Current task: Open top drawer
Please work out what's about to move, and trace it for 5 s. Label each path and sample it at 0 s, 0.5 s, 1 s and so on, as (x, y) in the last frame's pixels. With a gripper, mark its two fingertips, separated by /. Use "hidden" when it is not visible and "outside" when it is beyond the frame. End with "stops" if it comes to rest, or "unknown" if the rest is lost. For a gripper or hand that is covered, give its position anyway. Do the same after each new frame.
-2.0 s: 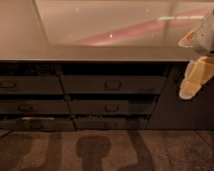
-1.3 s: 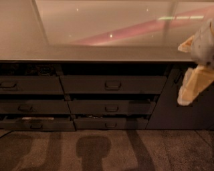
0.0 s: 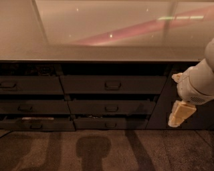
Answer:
robot gripper: (173, 76)/(172, 125) (149, 86)/(150, 135) (130, 96)/(134, 145) (130, 96)/(135, 145) (129, 95)/(136, 145) (121, 99)/(131, 146) (113, 102)/(125, 147) (94, 109)/(110, 149) (89, 114)/(106, 154) (87, 121)/(104, 162) (89, 121)/(105, 163)

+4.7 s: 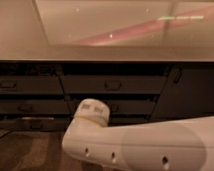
robot gripper: (86, 124)/(104, 165) (91, 119)/(106, 162) (105, 113)/(120, 160) (124, 107)/(139, 158) (131, 104)/(145, 156) (132, 98)/(144, 147) (134, 82)/(144, 128) (137, 74)/(145, 117) (140, 77)/(147, 117) (142, 79)/(148, 117) (142, 79)/(148, 117)

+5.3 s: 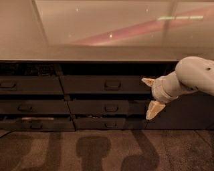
robot gripper: (142, 79)/(148, 118) (143, 77)/(149, 115) (144, 75)/(149, 112) (148, 69)/(151, 104) (149, 66)/(151, 101) (148, 72)/(150, 105) (148, 78)/(150, 109) (149, 76)/(149, 106) (149, 73)/(149, 103) (149, 73)/(150, 103) (149, 75)/(151, 103)

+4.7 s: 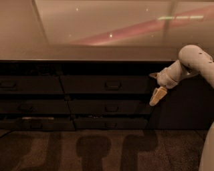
robot gripper: (149, 75)/(151, 105) (149, 76)/(150, 102) (150, 74)/(149, 100) (152, 72)/(149, 98) (153, 73)/(150, 98) (153, 74)/(150, 95) (153, 75)/(149, 92) (152, 78)/(150, 85) (151, 78)/(150, 84) stops

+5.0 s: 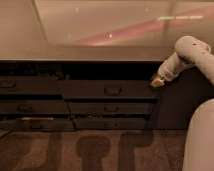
dark gray drawer: (113, 88) (113, 90) (113, 92) stops
robot gripper: (151, 80)/(150, 85) (152, 84)/(152, 89) (153, 86)/(153, 91) (154, 87)/(154, 91) (154, 89)/(155, 92) (154, 99)/(155, 102) (153, 109)/(154, 112) (153, 108)/(154, 111) (151, 105)/(152, 108) (153, 99)/(154, 102) (157, 90)/(157, 94)

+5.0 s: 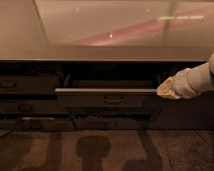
robot gripper: (157, 90)/(157, 94) (160, 83)/(161, 87) (164, 77)/(165, 80) (167, 71)/(168, 75) (166, 75)/(167, 78) (164, 79)/(165, 82) (163, 79)/(164, 82) (159, 79)/(161, 82) (158, 80)/(160, 83) (157, 82)/(160, 84) (157, 83)/(159, 85)

